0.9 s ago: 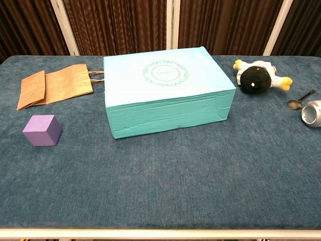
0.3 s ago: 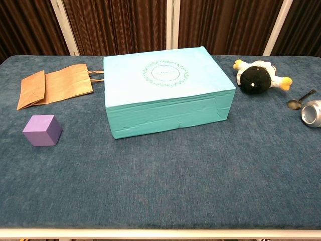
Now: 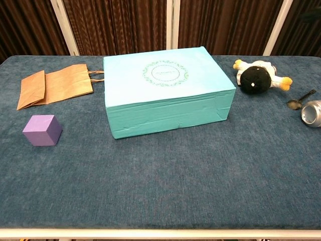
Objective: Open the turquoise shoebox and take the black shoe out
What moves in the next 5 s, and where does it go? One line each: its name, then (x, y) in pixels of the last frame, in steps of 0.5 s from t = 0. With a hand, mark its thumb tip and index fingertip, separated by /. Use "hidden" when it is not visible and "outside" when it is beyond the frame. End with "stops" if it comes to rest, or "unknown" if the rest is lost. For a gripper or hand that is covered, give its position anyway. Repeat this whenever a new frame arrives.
turquoise shoebox: (167, 92) (167, 92) (157, 92) (159, 93) (159, 93) (159, 93) (155, 94) (154, 89) (151, 76) (156, 69) (170, 65)
black shoe: hidden hidden hidden hidden hidden hidden hidden hidden hidden (155, 87) (171, 82)
five-fingered robot hand: (320, 63)/(300, 19) (237, 86)/(212, 38) (216, 111)/(180, 60) (230, 110)/(189, 57) (229, 99)/(192, 57) (220, 103)/(185, 70) (214, 105)/(183, 79) (211, 94)/(191, 70) (207, 84)/(201, 53) (214, 38)/(219, 31) (231, 18)/(234, 25)

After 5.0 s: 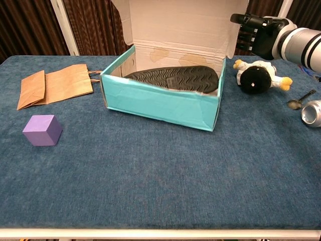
turquoise shoebox: (170, 65) (171, 66) (170, 75) (170, 77) (170, 77) (168, 76) (162, 77) stops
black shoe: (171, 82) (170, 82) (171, 79) (171, 78) (171, 78) (169, 82) (165, 81) (159, 53) (163, 49) (182, 122) (162, 138)
five-fingered robot hand: (231, 18)/(234, 25) (240, 5)/(241, 22) (240, 32)/(242, 23) (211, 69)/(196, 35) (184, 86)/(162, 52) (179, 91)/(150, 70) (173, 88)/(152, 70) (165, 61)/(154, 31) (173, 59)/(163, 18) (196, 127)/(176, 86) (189, 137)/(155, 80)

